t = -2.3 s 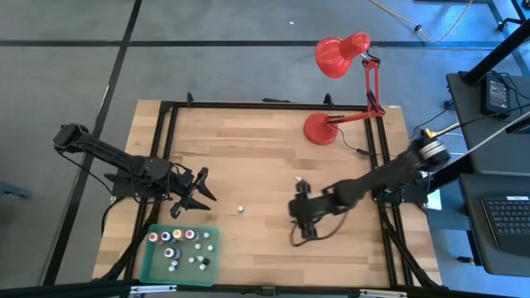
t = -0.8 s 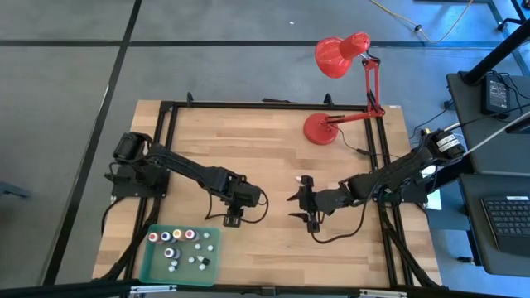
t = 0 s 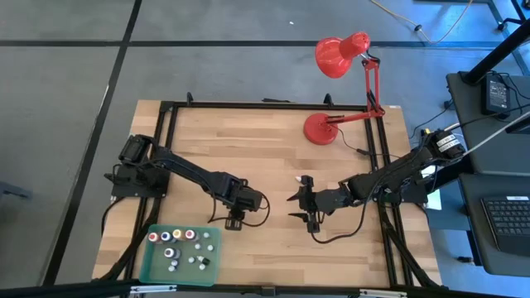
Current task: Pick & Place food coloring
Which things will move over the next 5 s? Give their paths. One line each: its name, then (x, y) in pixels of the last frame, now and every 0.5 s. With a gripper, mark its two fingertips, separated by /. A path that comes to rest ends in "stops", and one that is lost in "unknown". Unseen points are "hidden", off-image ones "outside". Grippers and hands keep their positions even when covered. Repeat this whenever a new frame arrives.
robot's left gripper: (244, 207)/(243, 215) (245, 207)/(244, 215) (242, 206)/(241, 211) (240, 216)/(240, 219) (228, 248)/(228, 251) (211, 259)/(212, 263) (210, 260)/(211, 264) (209, 259)/(211, 264) (209, 258)/(211, 265) (206, 257)/(210, 269) (204, 258)/(208, 271)

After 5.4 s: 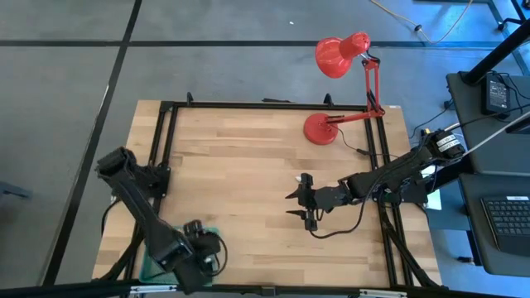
small white-capped food coloring bottle: (301, 180) (301, 180) (301, 180) (301, 180) (301, 180) (301, 180) (301, 180) (298, 180) (262, 195) (248, 197) (248, 198)
robot's left gripper: (210, 246)/(214, 262) (223, 204)/(225, 221) (238, 197)/(234, 212) (235, 192)/(231, 207) (235, 192)/(231, 207) (235, 193)/(230, 208) (235, 193)/(230, 208) (235, 193)/(231, 208) (237, 190)/(235, 205) (247, 193)/(246, 208) (250, 194)/(250, 206)
robot's right gripper: (287, 212)/(286, 199) (289, 194)/(292, 182) (303, 183)/(308, 172) (303, 183)/(308, 174) (304, 183)/(310, 174) (301, 186)/(306, 176) (302, 185)/(306, 178) (299, 182)/(301, 179) (264, 196)/(265, 191) (251, 200)/(251, 195) (250, 201)/(250, 195)

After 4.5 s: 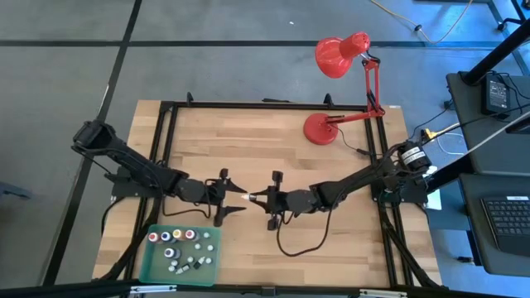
small white-capped food coloring bottle: (248, 197) (248, 198) (248, 200) (244, 204) (238, 209) hidden hidden hidden hidden (202, 267) (202, 267)
robot's left gripper: (247, 193)/(246, 208) (250, 194)/(250, 206) (250, 197)/(250, 201) (248, 199)/(248, 203) (227, 214)/(227, 218) (204, 248)/(204, 252) (195, 263)/(196, 267) (203, 265)/(205, 270) (203, 267)/(205, 273) (204, 255)/(206, 265) (214, 215)/(215, 227)
robot's right gripper: (251, 200)/(251, 195) (250, 201)/(250, 195) (250, 201)/(250, 196) (254, 213)/(254, 200) (265, 209)/(267, 192) (265, 206)/(267, 190) (265, 206)/(267, 190) (265, 206)/(267, 190) (265, 206)/(267, 190) (268, 205)/(269, 188) (273, 202)/(275, 185)

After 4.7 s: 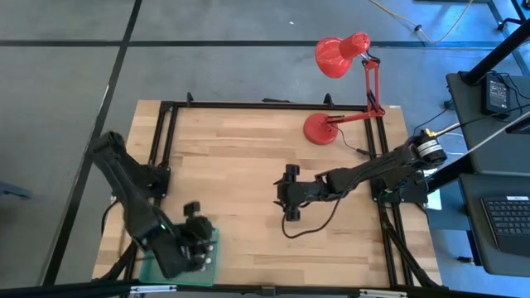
robot's left gripper: (215, 232)/(216, 244) (221, 205)/(222, 216) (229, 175)/(226, 185) (212, 175)/(209, 184) (207, 176)/(203, 185) stops
robot's right gripper: (274, 202)/(274, 185) (268, 206)/(268, 190) (280, 188)/(280, 173) (302, 179)/(302, 164) (312, 175)/(313, 159) (321, 169)/(323, 155) (328, 158)/(332, 144) (333, 162)/(335, 148) (335, 173)/(333, 158) stops

